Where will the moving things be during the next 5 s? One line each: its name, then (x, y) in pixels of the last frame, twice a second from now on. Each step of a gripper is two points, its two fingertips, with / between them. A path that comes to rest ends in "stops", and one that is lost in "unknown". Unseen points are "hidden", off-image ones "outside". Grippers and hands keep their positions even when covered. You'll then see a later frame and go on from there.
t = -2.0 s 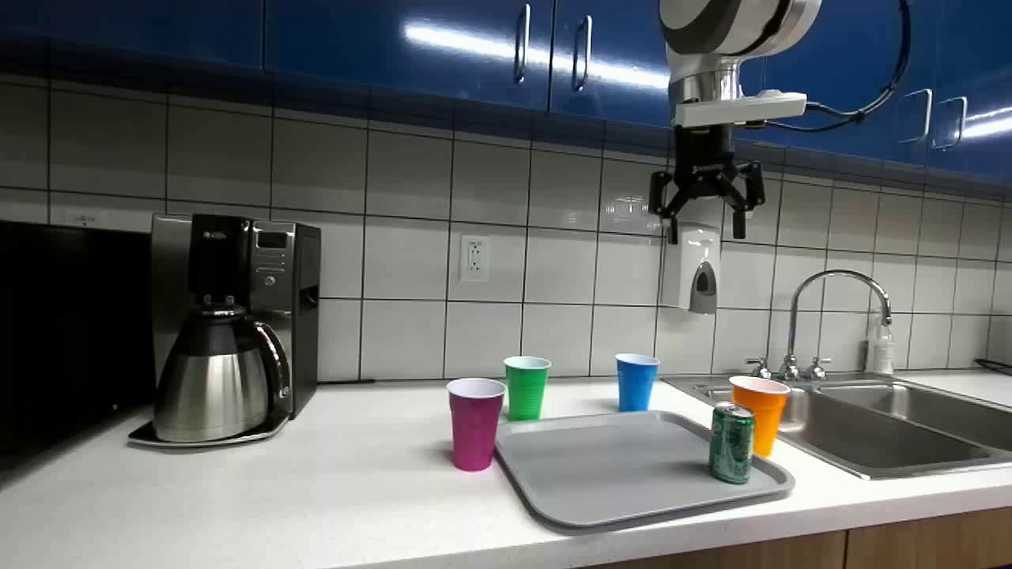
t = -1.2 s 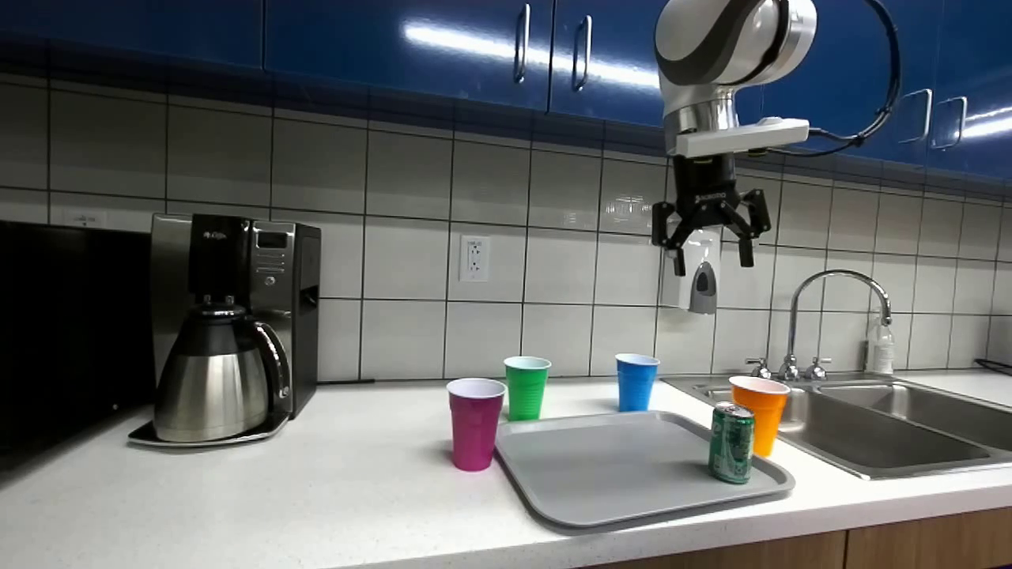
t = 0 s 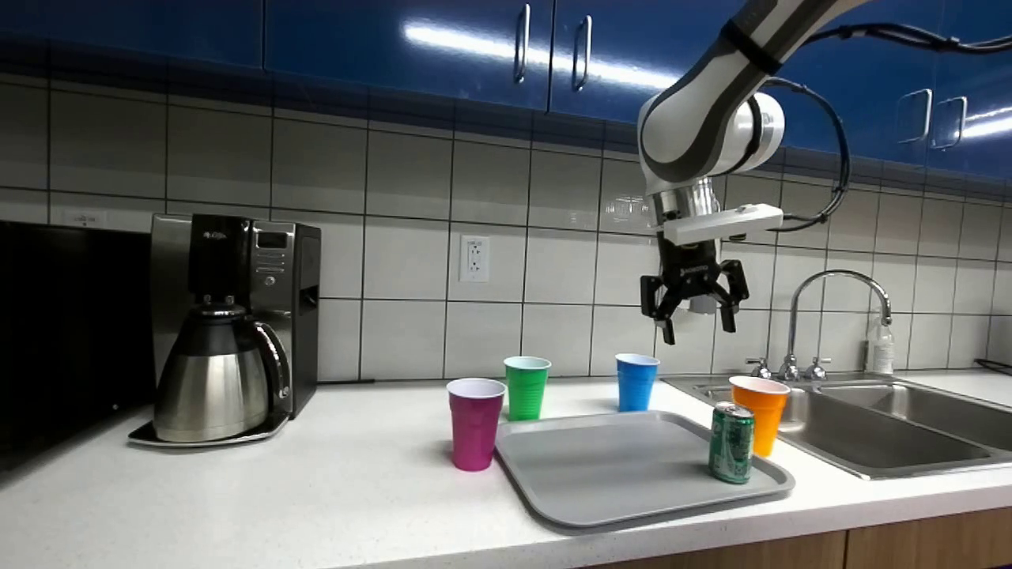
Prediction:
gripper: (726, 331)/(673, 343) (709, 348)/(662, 361) (691, 353)/(647, 365) (671, 357)/(630, 368) (654, 359)/(615, 369) (641, 357)/(603, 365) (636, 359)/(598, 366) (633, 368)/(602, 374) (624, 373)/(616, 375) (623, 372)/(622, 372) (623, 361)/(622, 361)

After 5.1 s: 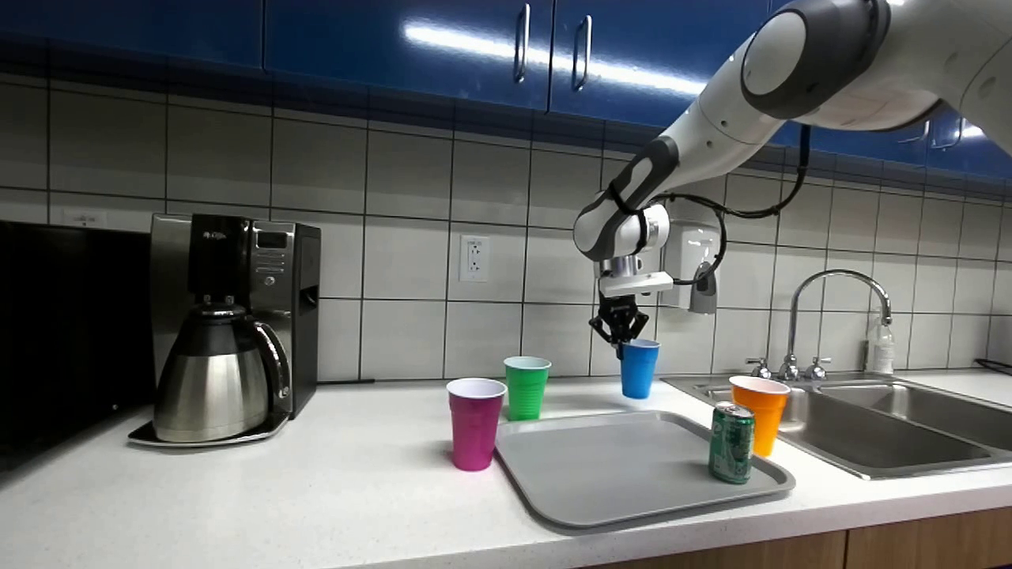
blue plastic cup: (639, 368) (644, 362) (648, 367) (651, 373) (652, 384) (654, 395) (657, 405) stops
gripper: (623, 359)/(622, 359) (627, 354)/(626, 354) (632, 357)/(631, 358) (635, 363)/(634, 363) (633, 374)/(632, 374) (636, 386)/(635, 386) (638, 392)/(637, 392) (648, 388)/(631, 395) (656, 371)/(618, 385) (648, 349)/(609, 362) (632, 341)/(592, 351)

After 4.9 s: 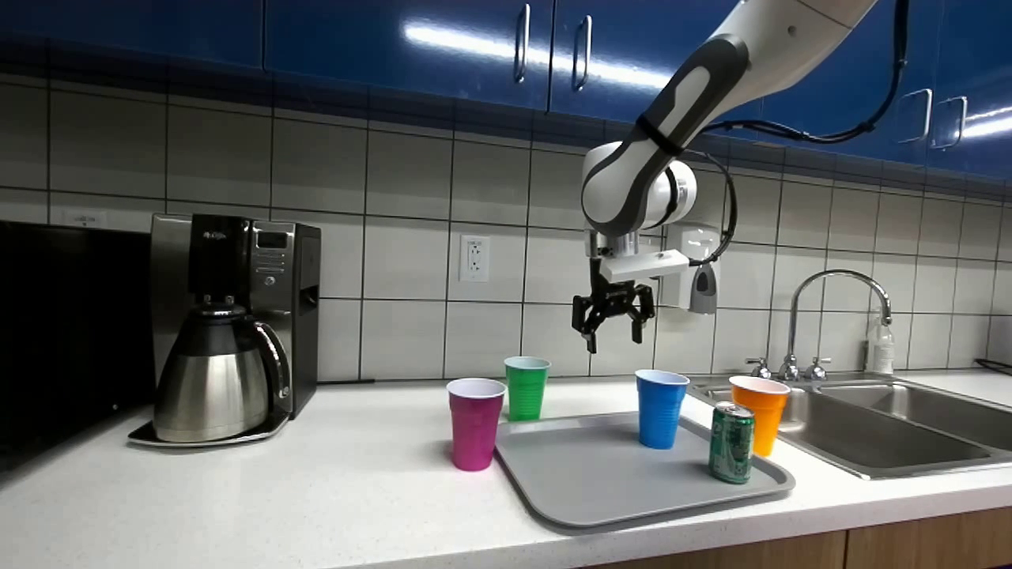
gripper: (634, 342)/(594, 352) (619, 337)/(578, 345) (612, 343)/(571, 350) (612, 342)/(570, 350) (612, 343)/(570, 350) (604, 352)/(564, 359) (592, 353)/(552, 359) (581, 353)/(541, 358) (572, 359)/(532, 364) (570, 367)/(530, 372) (559, 375)/(537, 378)

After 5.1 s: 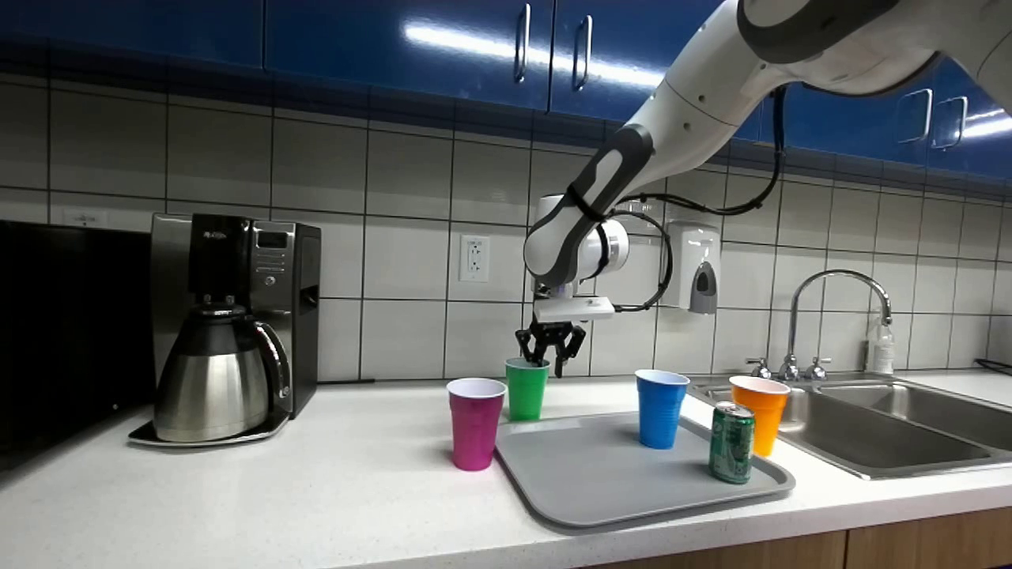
green plastic cup: (527, 387) (525, 387) (523, 384) (523, 373) (523, 364) (531, 368) (539, 387) (541, 391) (543, 394) (549, 402) (555, 411)
gripper: (557, 375)/(539, 378) (546, 373)/(543, 373) (544, 370)/(542, 370) (542, 361)/(540, 361) (543, 349)/(541, 349) (550, 353)/(548, 353) (561, 375)/(559, 375) (562, 375)/(559, 375) (562, 374)/(560, 374) (570, 384)/(567, 384) (579, 392)/(566, 393)

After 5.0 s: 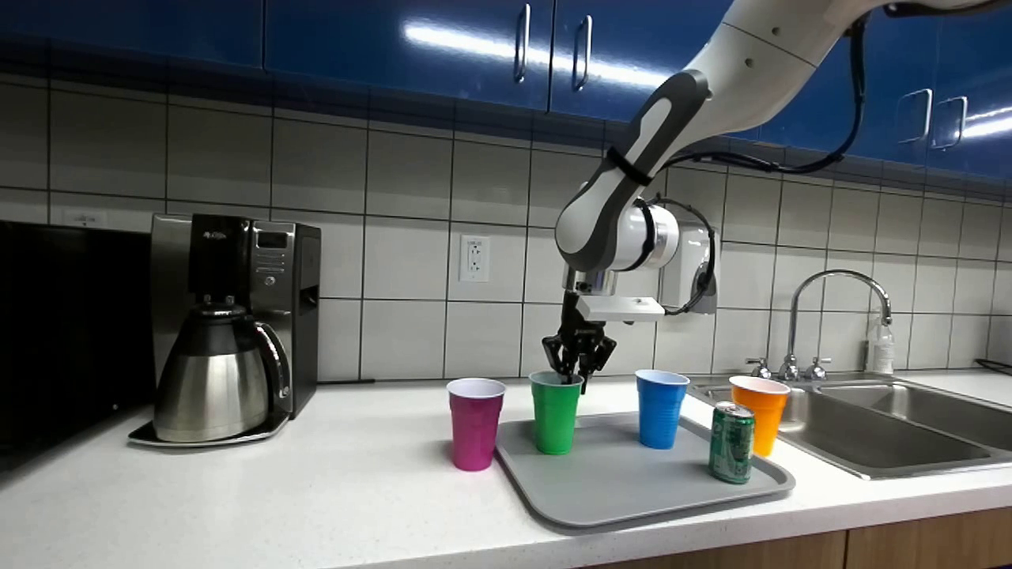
gripper: (579, 392)/(566, 393) (591, 383)/(556, 387) (591, 356)/(553, 359) (586, 349)/(548, 352) (586, 349)/(548, 351) (586, 349)/(548, 351) (586, 349)/(547, 351) (568, 348)/(528, 350) (522, 348)/(475, 352) (506, 353)/(456, 358) (494, 372)/(443, 379)

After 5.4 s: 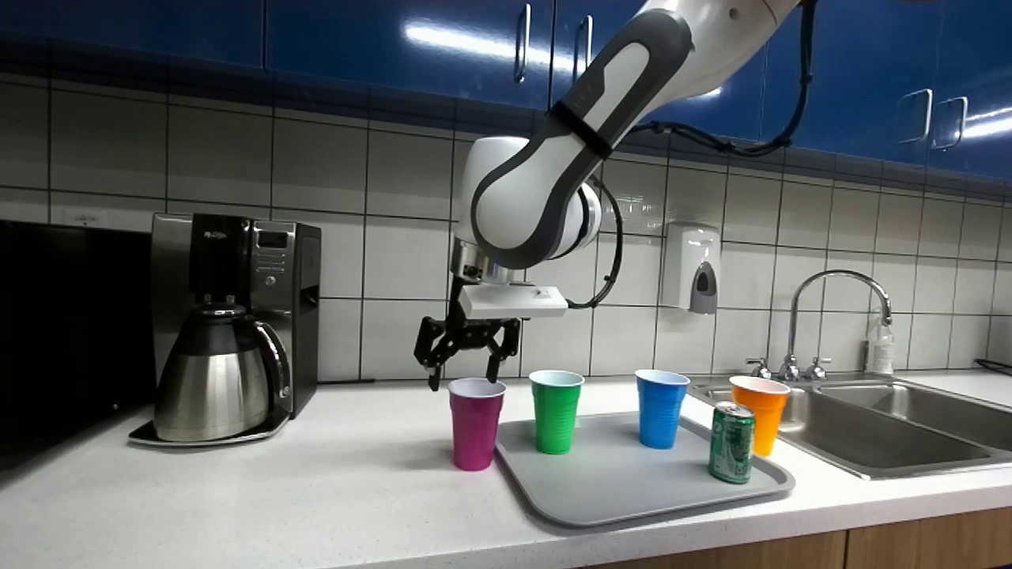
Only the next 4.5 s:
magenta plastic cup: (474, 422) (474, 422) (474, 422) (474, 422) (474, 422) (476, 421) (473, 410) (468, 398) (466, 387) (477, 389)
gripper: (487, 379)/(436, 388) (484, 383)/(435, 394) (481, 393)/(434, 407) (477, 401)/(434, 416) (462, 413)/(445, 419) (455, 414)/(454, 415) (452, 410)/(450, 411) (444, 397)/(442, 397) (445, 378)/(444, 379) (456, 380)/(454, 381)

